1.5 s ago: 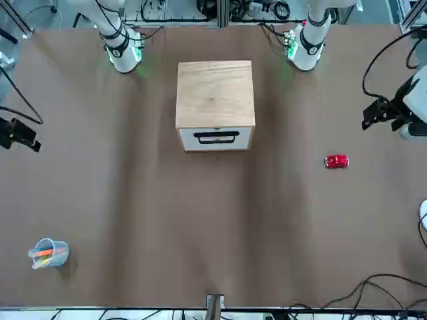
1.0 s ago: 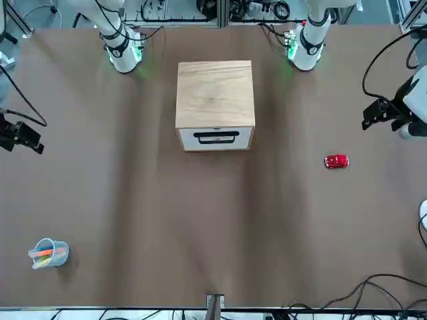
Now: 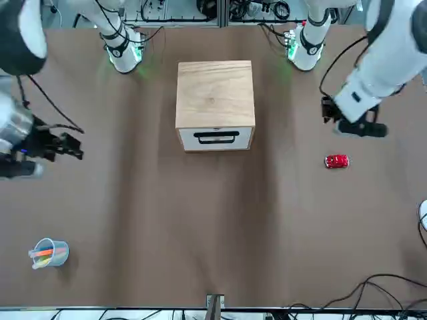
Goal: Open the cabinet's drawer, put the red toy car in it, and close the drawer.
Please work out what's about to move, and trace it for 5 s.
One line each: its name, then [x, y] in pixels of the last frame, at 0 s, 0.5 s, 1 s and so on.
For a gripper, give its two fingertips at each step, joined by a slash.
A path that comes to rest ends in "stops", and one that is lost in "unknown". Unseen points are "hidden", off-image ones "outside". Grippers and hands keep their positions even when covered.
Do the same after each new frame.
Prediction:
left gripper: [81, 157]/[53, 159] [123, 155]/[101, 162] [165, 152]/[149, 165] [189, 145]/[178, 163] [199, 143]/[193, 158] [199, 143]/[193, 156] [201, 140]/[196, 154] [205, 136]/[200, 150] [208, 133]/[203, 147] [209, 131]/[205, 145] [209, 132]/[205, 144]
right gripper: [326, 121]/[347, 124] [291, 126]/[309, 129] [257, 130]/[270, 134] [238, 129]/[250, 133] stops

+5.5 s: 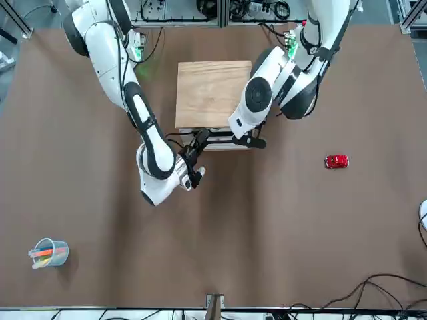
white-fronted drawer with black handle: [216, 139] [216, 139] [216, 139] [216, 139] [216, 140] [216, 143] [216, 147] [216, 149] stops
left gripper: [209, 132]/[206, 143] [209, 135]/[207, 142] [208, 137]/[207, 142] [207, 138]/[206, 142] [208, 142]/[206, 146] [208, 151]/[207, 155] [209, 159]/[208, 163] [209, 165]/[208, 169] [209, 166]/[207, 172] [209, 167]/[207, 173] [202, 172]/[198, 180]
right gripper: [235, 128]/[246, 132] [235, 128]/[246, 132] [235, 128]/[246, 132] [235, 128]/[246, 132] [235, 128]/[246, 132] [235, 128]/[246, 132] [235, 128]/[246, 132] [235, 129]/[247, 133] [236, 129]/[247, 133] [236, 129]/[248, 133] [253, 136]/[266, 141]

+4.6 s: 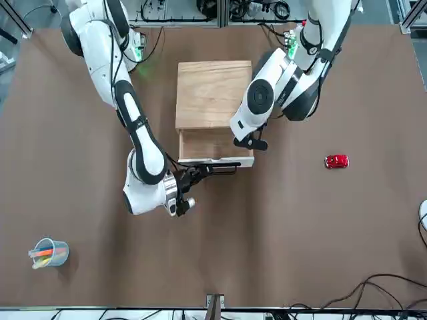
red toy car: [337, 161] [337, 161] [337, 161] [337, 161] [337, 161] [337, 161] [337, 161] [337, 161] [335, 164] [319, 169] [294, 175]
left gripper: [209, 167]/[207, 173] [201, 173]/[196, 182] [192, 180]/[185, 190] [171, 186]/[162, 197] [134, 190]/[122, 202] [104, 183]/[85, 195] [76, 172]/[52, 182] [49, 154]/[23, 159] [32, 128]/[3, 133] [39, 118]/[10, 126] [47, 113]/[17, 119]
right gripper: [236, 129]/[248, 133] [257, 138]/[270, 143] [278, 146]/[293, 152] [302, 153]/[316, 160] [333, 160]/[339, 165] [343, 154]/[345, 168] [344, 148]/[346, 172] [338, 150]/[339, 172] [336, 155]/[337, 172] [321, 162]/[322, 176] [296, 167]/[296, 182]

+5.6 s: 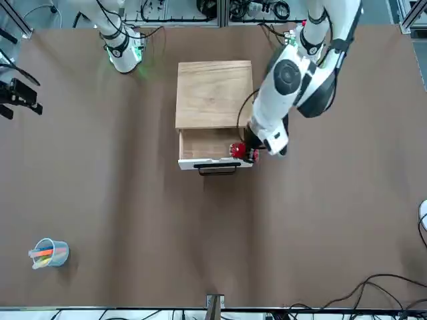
red toy car: [244, 153] [234, 148] [225, 144] [222, 145] [222, 148] [222, 148] [222, 148] [222, 148] [222, 148] [221, 147] [221, 141]
left gripper: [41, 112]/[11, 118] [63, 123]/[36, 131] [85, 135]/[61, 143] [111, 146]/[89, 156] [136, 157]/[117, 168] [153, 169]/[139, 179] [170, 180]/[164, 184] [187, 175]/[184, 178] [195, 168]/[193, 171] [197, 163]/[195, 166] [198, 156]/[196, 159]
right gripper: [246, 145]/[244, 159] [236, 142]/[235, 157] [227, 138]/[225, 154] [222, 137]/[220, 156] [226, 137]/[224, 159] [252, 140]/[249, 160] [291, 143]/[287, 157] [331, 136]/[332, 145] [355, 121]/[376, 124] [367, 118]/[398, 120] [370, 123]/[400, 124]

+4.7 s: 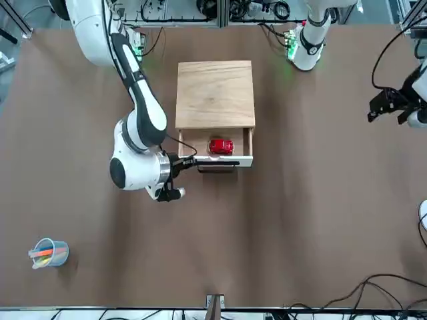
red toy car: [221, 146] [221, 137] [221, 131] hidden hidden hidden hidden hidden hidden hidden hidden
white-fronted drawer with black handle: [216, 149] [216, 145] [216, 142] stops
left gripper: [197, 161]/[195, 165] [198, 153]/[196, 156] [199, 146]/[197, 149] [200, 137]/[198, 141] [200, 136]/[198, 139] [199, 139]/[197, 142] [171, 166]/[169, 169] [129, 185]/[126, 188] [87, 184]/[84, 187] [46, 170]/[43, 173] [29, 138]/[26, 142]

